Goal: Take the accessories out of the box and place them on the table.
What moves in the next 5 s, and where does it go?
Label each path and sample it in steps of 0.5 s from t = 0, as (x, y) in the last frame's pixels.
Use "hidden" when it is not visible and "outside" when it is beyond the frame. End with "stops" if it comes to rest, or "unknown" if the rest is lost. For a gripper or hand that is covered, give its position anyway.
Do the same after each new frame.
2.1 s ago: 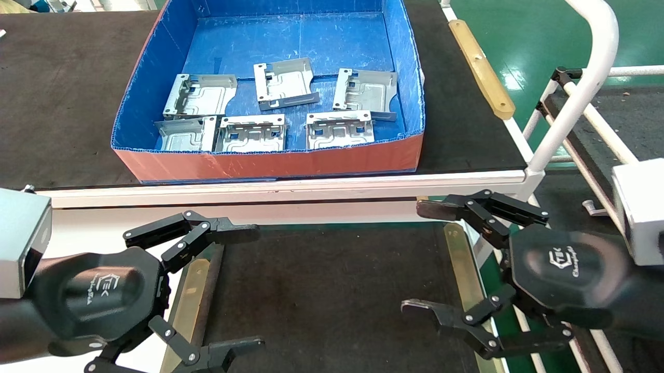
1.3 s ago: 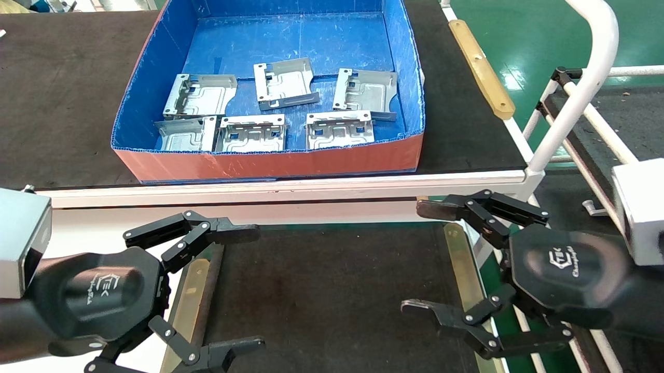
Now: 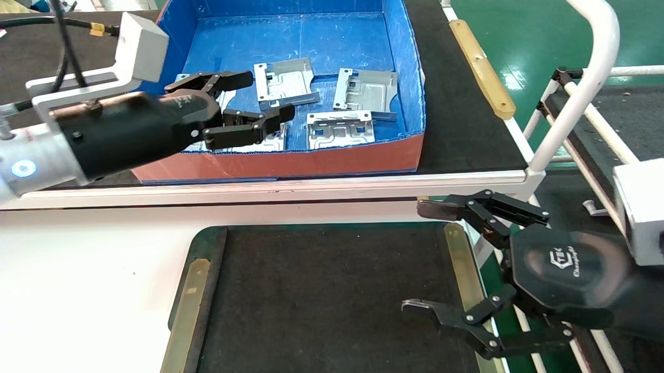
silver metal bracket: (285, 83) (285, 83) (285, 83) (285, 83) (285, 83) (285, 83) (285, 83) (284, 86) (283, 91) (298, 74) (319, 84)
robot's left gripper: (258, 104) (254, 97) (252, 83) (251, 74) (251, 75) (253, 76) (253, 76) (255, 76) (256, 76) (272, 52) (300, 30)
robot's right gripper: (477, 252) (477, 252) (477, 252) (477, 252) (477, 252) (476, 252) (471, 251) (462, 250) stops

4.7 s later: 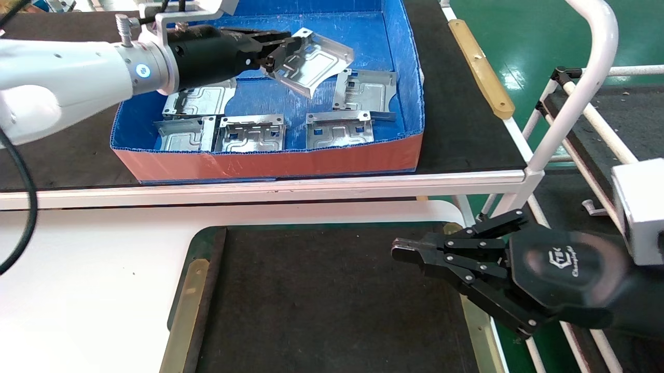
silver metal bracket: (308, 62) (327, 98) (346, 135) (362, 180) (365, 264) (374, 314) (392, 315) (409, 316) (417, 303) (419, 289) (420, 281)
robot's left gripper: (282, 40) (315, 32) (333, 77) (348, 133) (352, 214) (376, 275) (398, 292) (408, 292) (405, 274) (397, 252) (405, 250)
robot's right gripper: (460, 250) (460, 250) (460, 250) (466, 250) (474, 252) stops

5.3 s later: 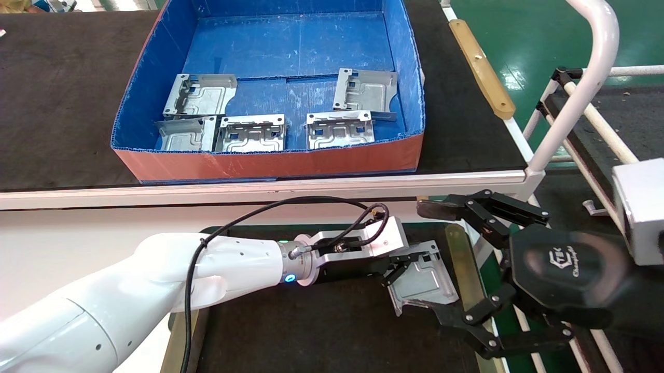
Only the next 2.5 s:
silver metal bracket: (421, 277) (418, 284) (415, 291) (412, 296) stops
robot's left gripper: (401, 247) (404, 257) (403, 262) (403, 262) (396, 256) (365, 241)

